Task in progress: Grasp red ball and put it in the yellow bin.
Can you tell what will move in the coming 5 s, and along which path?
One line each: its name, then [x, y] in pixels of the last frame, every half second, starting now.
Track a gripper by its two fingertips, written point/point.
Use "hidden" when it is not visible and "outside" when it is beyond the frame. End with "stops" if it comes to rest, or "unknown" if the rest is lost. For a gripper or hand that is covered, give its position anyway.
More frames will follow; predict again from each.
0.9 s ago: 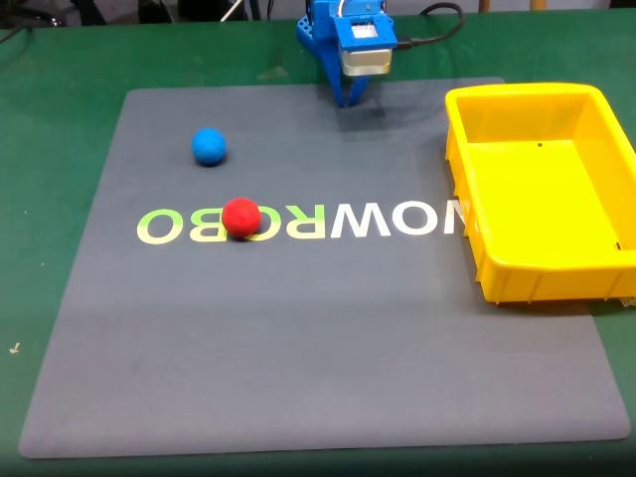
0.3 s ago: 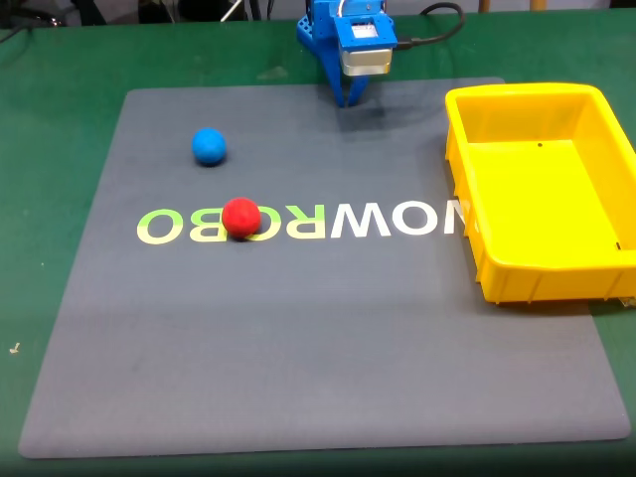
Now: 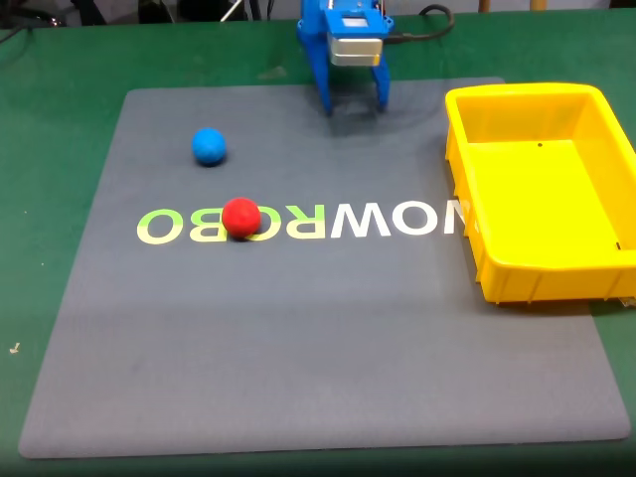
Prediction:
red ball: [240, 218] [240, 218] [240, 218] [240, 218] [240, 218] [221, 218] [240, 198] [429, 102] [547, 56] [531, 147] [543, 177]
blue robot gripper: [329, 112]/[383, 109] [253, 131]/[325, 137] [207, 165]/[288, 174] [204, 208]/[280, 215] [205, 222]/[275, 229] [203, 225]/[238, 236] [220, 209]/[258, 218] [409, 123]/[453, 114] [534, 78]/[567, 66] [534, 78]/[593, 48] [480, 66]/[544, 41]

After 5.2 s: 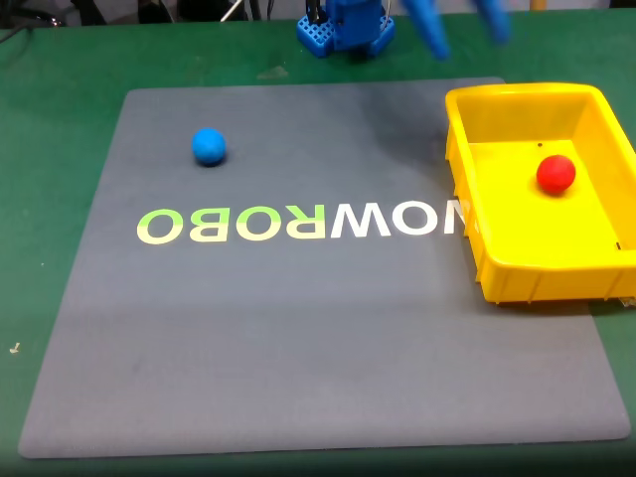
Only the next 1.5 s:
red ball: [555, 174] [582, 187] [588, 190] [588, 190]
blue robot gripper: [443, 58]/[504, 41] [339, 105]/[351, 103] [333, 110]/[342, 109] [332, 108]/[342, 107]

